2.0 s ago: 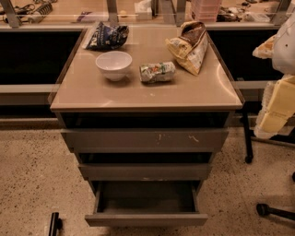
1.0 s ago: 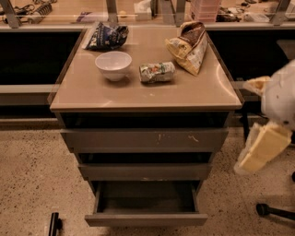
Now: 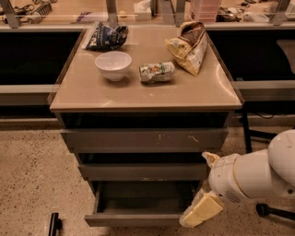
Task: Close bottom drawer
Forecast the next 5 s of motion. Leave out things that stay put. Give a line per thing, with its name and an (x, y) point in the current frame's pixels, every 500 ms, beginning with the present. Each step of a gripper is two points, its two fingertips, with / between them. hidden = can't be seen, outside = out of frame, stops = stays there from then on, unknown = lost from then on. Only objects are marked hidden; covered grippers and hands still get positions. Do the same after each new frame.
robot gripper with yellow fingers: (203, 154)/(183, 224) (204, 161)/(184, 227) (206, 184)/(185, 234) (202, 201)/(185, 234) (197, 211)/(183, 234) (190, 220)/(183, 234) (185, 225)/(186, 229) (187, 220)/(188, 224) (189, 215)/(191, 219) (189, 216)/(190, 220) (186, 218)/(187, 221)

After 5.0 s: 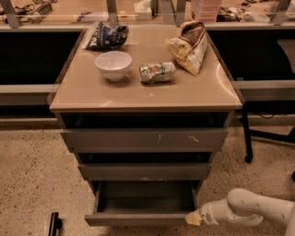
grey bottom drawer: (146, 204) (146, 204) (146, 202) (146, 200) (146, 195) (146, 191) (146, 189) stops
robot gripper with yellow fingers: (186, 218)/(187, 221) (180, 220)/(182, 224) (178, 220)/(180, 224) (177, 217)/(178, 221) (176, 211)/(177, 214) (175, 205)/(176, 208) (175, 199)/(176, 203) (173, 197)/(175, 200) (172, 195)/(173, 198) (174, 197)/(175, 200) (178, 203)/(179, 207)

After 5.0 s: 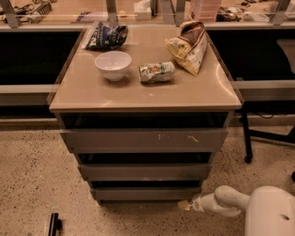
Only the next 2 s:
robot gripper with yellow fingers: (178, 203)/(179, 207) (180, 212)/(181, 216) (179, 214)/(180, 218) (176, 215)/(177, 219) (173, 217)/(173, 221)

